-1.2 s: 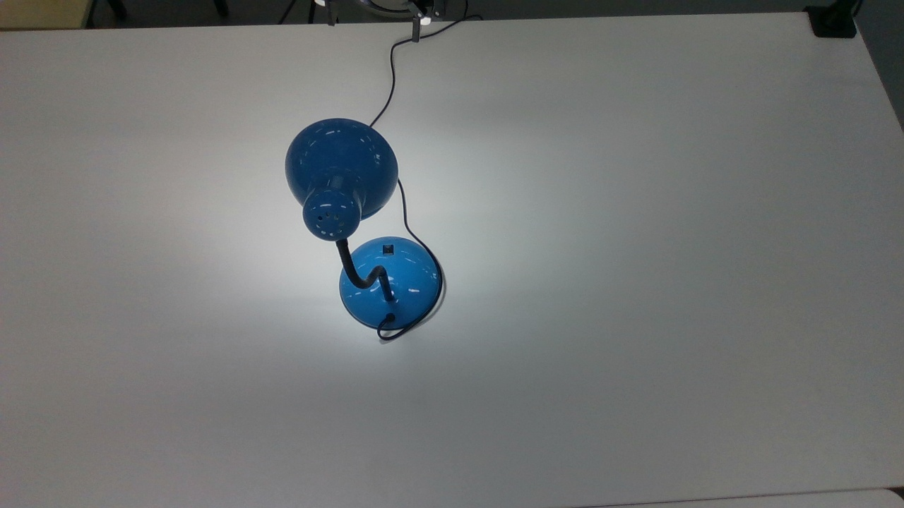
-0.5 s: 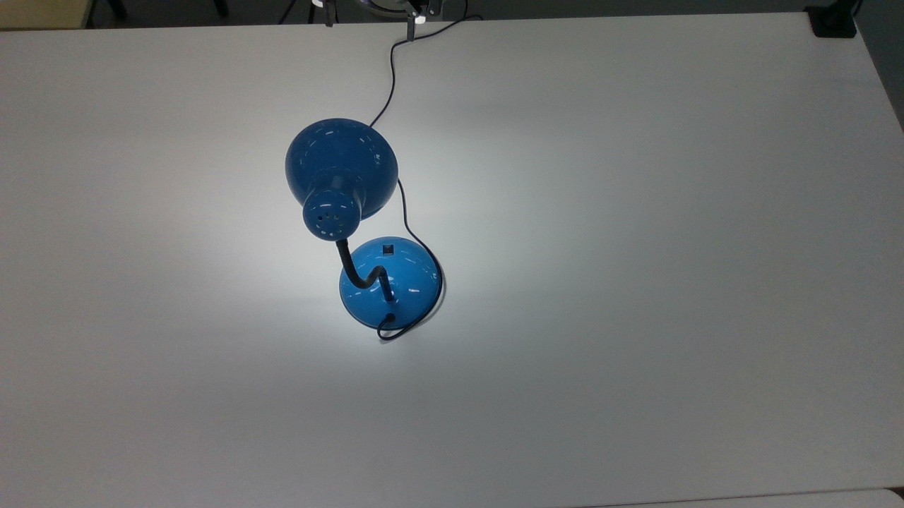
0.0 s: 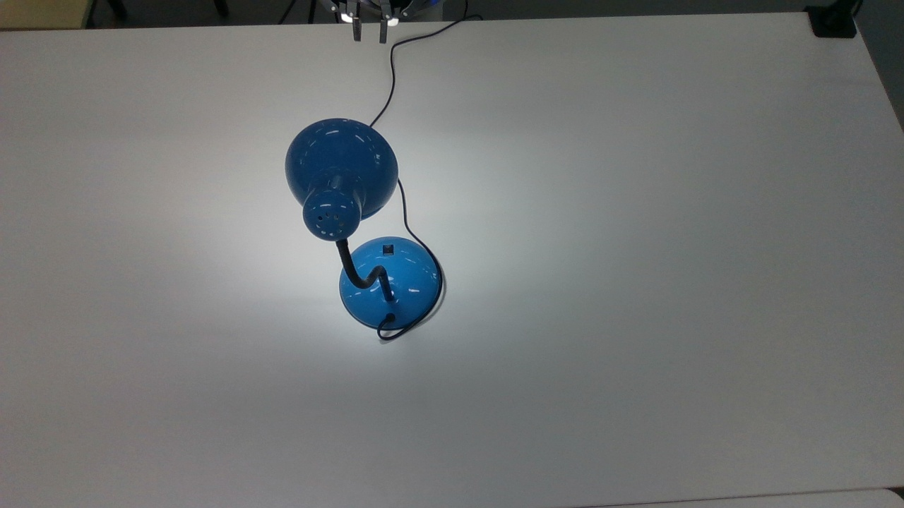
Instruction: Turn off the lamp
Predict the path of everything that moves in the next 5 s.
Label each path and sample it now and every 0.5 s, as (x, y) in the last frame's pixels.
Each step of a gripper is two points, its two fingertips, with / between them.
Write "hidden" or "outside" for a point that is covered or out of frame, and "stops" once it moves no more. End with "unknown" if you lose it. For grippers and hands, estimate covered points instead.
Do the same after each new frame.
gripper: (361, 34)/(381, 36) (373, 53)/(374, 53) (386, 115)/(387, 115) (392, 178)/(393, 178) (393, 219)/(394, 219) (392, 232)/(392, 232) (390, 239)/(391, 239) (391, 244)/(391, 245) (391, 243)/(391, 243) (379, 186)/(385, 187) (355, 107)/(381, 112)

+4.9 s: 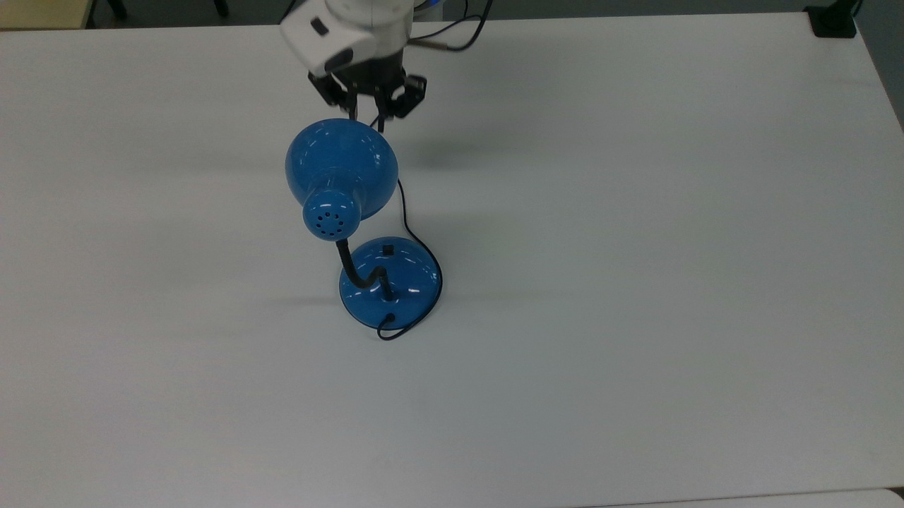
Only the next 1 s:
gripper: (359, 123)/(383, 128) (336, 58)/(386, 69) (328, 31)/(402, 48)

